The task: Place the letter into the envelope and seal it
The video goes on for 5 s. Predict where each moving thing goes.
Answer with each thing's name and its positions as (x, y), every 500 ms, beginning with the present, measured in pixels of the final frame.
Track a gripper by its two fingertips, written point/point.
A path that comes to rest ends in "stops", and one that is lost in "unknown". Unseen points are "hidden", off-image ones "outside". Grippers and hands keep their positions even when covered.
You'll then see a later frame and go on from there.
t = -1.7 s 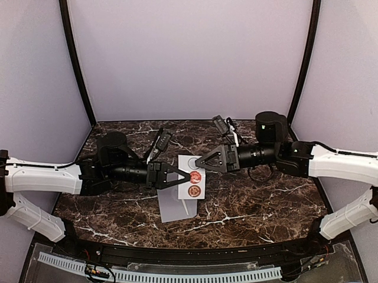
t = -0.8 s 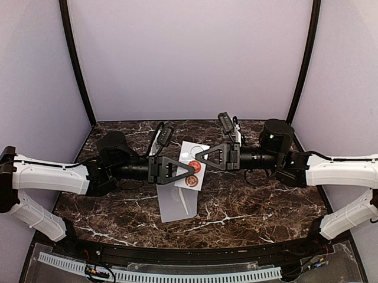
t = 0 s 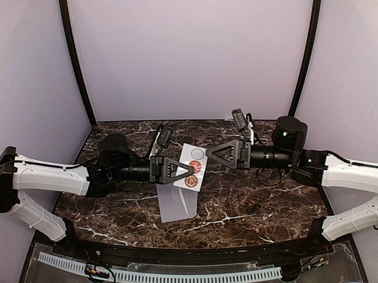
white sticker sheet: (191, 167) (190, 176) (189, 181) stops
red round seal sticker: (195, 167) (195, 176) stops
robot's left gripper: (193, 171)/(193, 171) (193, 182)/(193, 182) (193, 183)/(193, 183) (191, 182)/(191, 182) stops
robot's right gripper: (207, 153)/(210, 153) (202, 164)/(204, 162) (195, 173)/(197, 172) (193, 178)/(196, 177) (193, 179)/(194, 178) (193, 179)/(195, 177) (196, 171)/(199, 170) (196, 171)/(198, 170) (196, 172)/(197, 171) (195, 172)/(196, 172) (194, 174)/(194, 174)

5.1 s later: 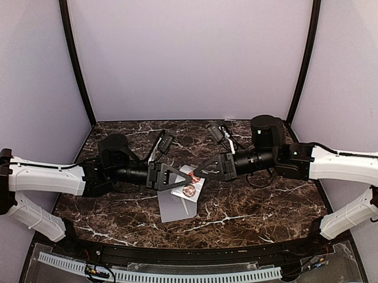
grey envelope: (177, 196) (177, 196) (177, 196) (177, 196) (177, 196) (177, 196) (173, 197) (163, 200) (156, 201) (150, 200) (147, 199)
white sticker sheet: (189, 183) (188, 183) (200, 208) (202, 212) (203, 213) (203, 213) (199, 215) (187, 220) (183, 222) stops
red round seal sticker: (194, 177) (194, 177) (194, 177) (196, 173) (213, 172) (229, 173) (231, 175) (228, 174) (226, 174) stops
robot's left gripper: (190, 179)/(190, 179) (180, 173)/(181, 172) (183, 176)/(183, 175) (179, 178)/(181, 176) (171, 185)/(182, 183) (178, 189)/(202, 193) (175, 192)/(197, 196) (170, 200)/(185, 200) (166, 201)/(174, 200) (164, 200)/(168, 200) (161, 199)/(161, 199)
robot's right gripper: (194, 174)/(194, 174) (194, 174)/(194, 174) (194, 174)/(194, 174) (196, 169)/(196, 169) (220, 171)/(220, 172) (232, 169)/(232, 169) (232, 171)/(232, 171) (229, 171)/(229, 171) (227, 170)/(228, 170) stops

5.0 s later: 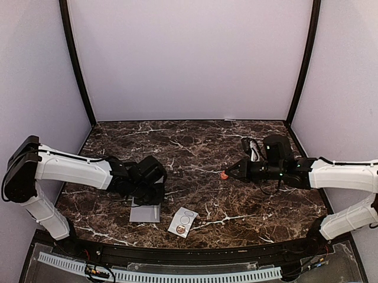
grey envelope: (147, 199) (156, 200) (165, 201) stops
red round seal sticker: (224, 175) (208, 180) (192, 185) (180, 189) (169, 193) (169, 194) (168, 195) (167, 194) (165, 194) (165, 196) (164, 197)
robot's left gripper: (160, 199)/(161, 199) (177, 198)/(177, 198) (172, 207)/(172, 207) (171, 208)/(172, 208) (168, 209)/(172, 208) (160, 205)/(167, 204) (165, 201)/(168, 201) (164, 210)/(165, 210) stops
robot's right gripper: (226, 171)/(226, 171) (214, 172)/(214, 172) (194, 183)/(194, 183) (176, 189)/(176, 189) (170, 191)/(170, 191) (171, 193)/(171, 193) (171, 192)/(171, 192) (170, 192)/(171, 192) (165, 190)/(165, 190) (167, 196)/(167, 196) (166, 195)/(166, 195)

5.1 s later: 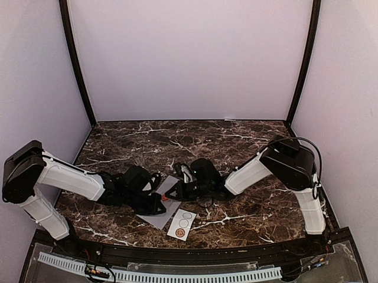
robot's left gripper: (164, 210)/(165, 210) (163, 203)/(166, 202) (165, 197)/(166, 197) (166, 199)/(166, 199) (165, 201)/(166, 201) (165, 202)/(166, 202) (165, 203)/(166, 203) (165, 203)/(166, 203) (164, 203)/(165, 203) (161, 195)/(162, 195) (164, 199)/(164, 199)
robot's right gripper: (166, 196)/(166, 196) (166, 195)/(166, 195) (166, 195)/(166, 195) (166, 195)/(166, 195) (167, 195)/(167, 195) (171, 183)/(172, 183) (166, 194)/(167, 194) stops

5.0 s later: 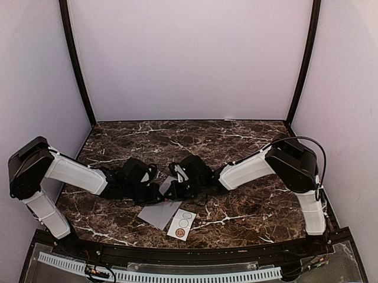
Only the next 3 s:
robot's left gripper: (164, 199)/(164, 199) (163, 199)/(164, 199) (163, 199)/(164, 198) (167, 173)/(173, 172) (108, 149)/(123, 143) (74, 155)/(91, 147) (79, 155)/(97, 151)
robot's right gripper: (165, 196)/(166, 197) (168, 197)/(168, 197) (171, 197)/(172, 197) (183, 169)/(197, 170) (250, 154)/(268, 159) (293, 144)/(312, 151) (295, 153)/(315, 158)

